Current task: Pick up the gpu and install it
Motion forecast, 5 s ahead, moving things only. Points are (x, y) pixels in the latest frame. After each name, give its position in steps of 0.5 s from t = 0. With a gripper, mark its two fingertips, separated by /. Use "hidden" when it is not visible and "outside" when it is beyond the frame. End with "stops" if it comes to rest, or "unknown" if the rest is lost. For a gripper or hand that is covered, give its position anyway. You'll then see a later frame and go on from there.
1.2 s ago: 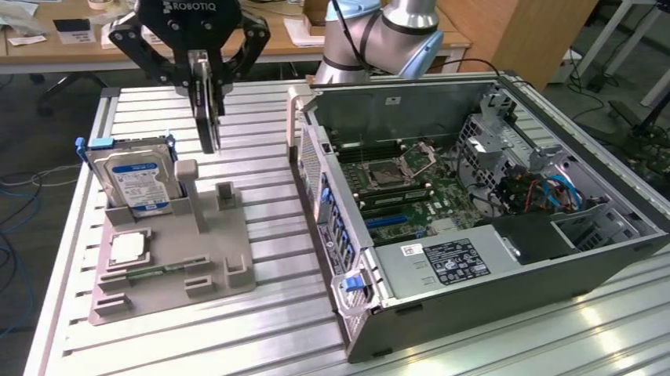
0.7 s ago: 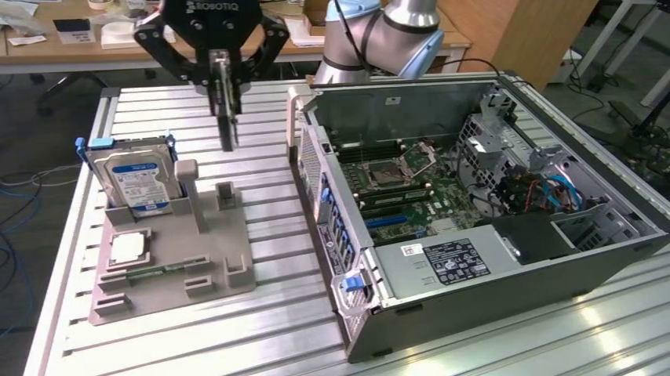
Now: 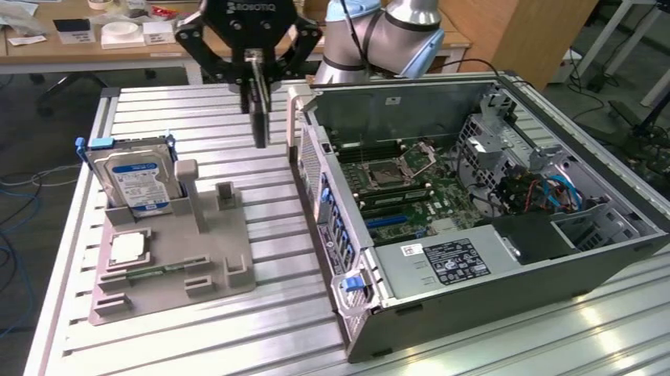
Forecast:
graphics card with fan: (258, 97) (281, 96) (302, 95) (320, 93) (338, 91) (356, 89) (373, 87) (389, 85) (405, 84) (420, 82) (435, 80)
black Robotiq gripper: (245, 113)/(267, 111) (267, 111)/(289, 109) (287, 110)/(309, 108) (305, 109)/(326, 106) (323, 107)/(344, 105) (341, 105)/(361, 103) (358, 104)/(378, 102) (375, 103)/(394, 101) (392, 102)/(410, 99) (407, 101)/(425, 98) (422, 100)/(440, 97)

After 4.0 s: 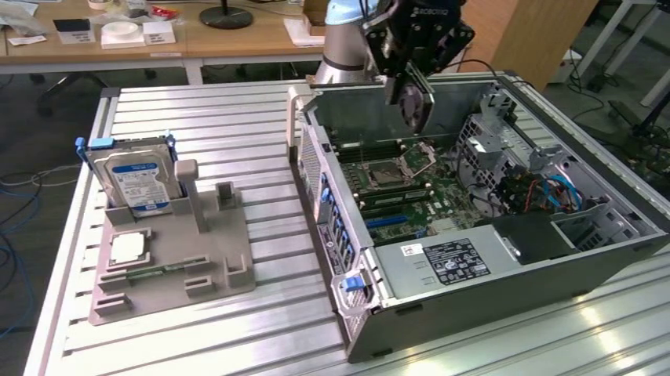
graphics card with fan: (405, 84) (420, 82) (435, 80) (450, 78) (465, 76) (468, 76) (471, 76) stops
black Robotiq gripper: (392, 102)/(410, 99) (407, 101)/(425, 98) (422, 100)/(440, 97) (437, 99)/(454, 96) (452, 98)/(469, 95) (455, 98)/(471, 95) (457, 97)/(474, 94) stops

